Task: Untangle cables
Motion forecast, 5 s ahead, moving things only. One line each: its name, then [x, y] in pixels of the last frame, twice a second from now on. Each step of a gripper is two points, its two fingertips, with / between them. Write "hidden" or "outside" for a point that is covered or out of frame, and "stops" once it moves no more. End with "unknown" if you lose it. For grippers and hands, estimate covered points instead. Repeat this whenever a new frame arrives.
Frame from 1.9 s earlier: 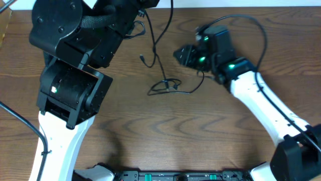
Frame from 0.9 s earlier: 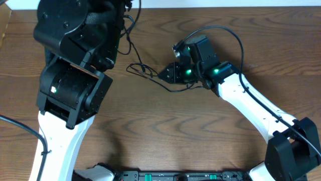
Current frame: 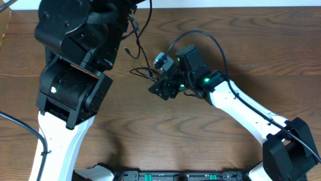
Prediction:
long black cable: [140, 37] [141, 38] [140, 37] [138, 40] [123, 44] [91, 50] [61, 56] [42, 59] [23, 63] [30, 61] [34, 66]
coiled black cable: [156, 78] [157, 79] [156, 78] [158, 92] [159, 103] [159, 109] [159, 114] stops
robot's right gripper: [150, 89]/[159, 77] [152, 81]/[165, 67] [154, 80]/[155, 79] [153, 85]/[153, 85] [161, 88]/[180, 73] [161, 87]/[181, 73] stops

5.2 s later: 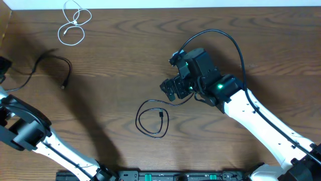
robot's left gripper: outside/[5, 66] [1, 66]/[12, 52] [19, 50]/[26, 43] [37, 45]/[37, 45] [52, 52]/[52, 52] [57, 61]/[58, 60] [62, 57]/[62, 57] [6, 77]/[7, 73] outside/[3, 92] [5, 106]/[10, 90] [17, 104]/[20, 96]

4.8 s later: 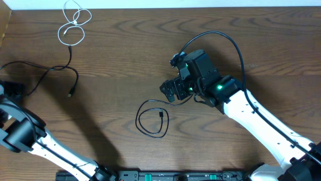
long black cable: [38, 74] [42, 71] [46, 68] stops
robot's left gripper: [16, 108]/[21, 93] [18, 97]/[18, 97] [24, 83]/[26, 80] [13, 77]/[19, 64] [40, 54]/[46, 42] [64, 47]/[73, 40] [70, 52]/[74, 49] [73, 57]/[77, 55] [72, 59]/[76, 56] [76, 40]/[88, 27] [124, 70]/[140, 62]
robot's right gripper: [161, 89]/[182, 78] [161, 88]/[182, 78] [161, 88]/[182, 78] [161, 88]/[181, 77] [160, 87]/[181, 77] [161, 88]/[181, 77] [161, 88]/[182, 77] [161, 87]/[182, 77] [162, 88]/[183, 78] [171, 82]/[193, 77] [201, 78]/[224, 81]

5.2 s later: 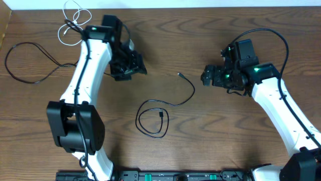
coiled black cable: [159, 114] [159, 114] [159, 114] [159, 114] [159, 114] [159, 114] [159, 114] [160, 112] [161, 107] [150, 104] [110, 88]
robot's left gripper: [132, 79]/[146, 74] [135, 84]/[149, 82] [131, 78]/[146, 77] [115, 109]/[141, 104] [121, 115]/[141, 112] [126, 121]/[145, 119] [126, 121]/[143, 120] [133, 122]/[144, 121] [140, 115]/[140, 115] [129, 109]/[129, 109] [89, 93]/[89, 92]
robot's right gripper: [203, 77]/[226, 81] [212, 73]/[235, 79] [208, 72]/[230, 77] [207, 70]/[230, 75] [205, 71]/[228, 75] [204, 70]/[226, 74] [204, 69]/[226, 73] [203, 68]/[226, 72] [203, 69]/[225, 73] [203, 71]/[225, 75] [201, 73]/[224, 76]

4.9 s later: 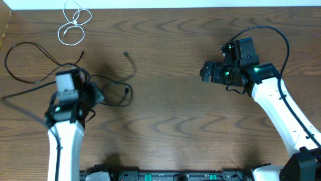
coiled black cable: [114, 87] [85, 90] [65, 76] hidden hidden hidden [35, 119] [33, 122] [30, 125] stops
robot's left gripper: [93, 93]/[94, 93] [64, 83]/[64, 83] [35, 57]/[36, 56] outside outside outside outside [13, 110]/[13, 109] [19, 114]/[20, 111] [24, 121]/[28, 107] outside

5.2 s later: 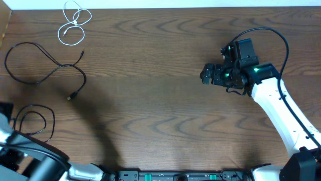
robot's left gripper: outside/[3, 113] [12, 143]/[13, 128] [17, 139]/[17, 129] [17, 133]/[17, 122] outside [55, 69]/[69, 55] [97, 73]/[114, 63] [82, 81]/[106, 76] [65, 109]/[97, 101] stops
robot's right gripper: [201, 75]/[224, 79] [201, 75]/[224, 79] [201, 75]/[224, 79] [201, 75]/[224, 79] [200, 73]/[223, 77] [191, 77]/[213, 78] [192, 84]/[214, 85] [211, 84]/[236, 83] [216, 93]/[246, 88] [216, 90]/[246, 86] [214, 92]/[244, 87]

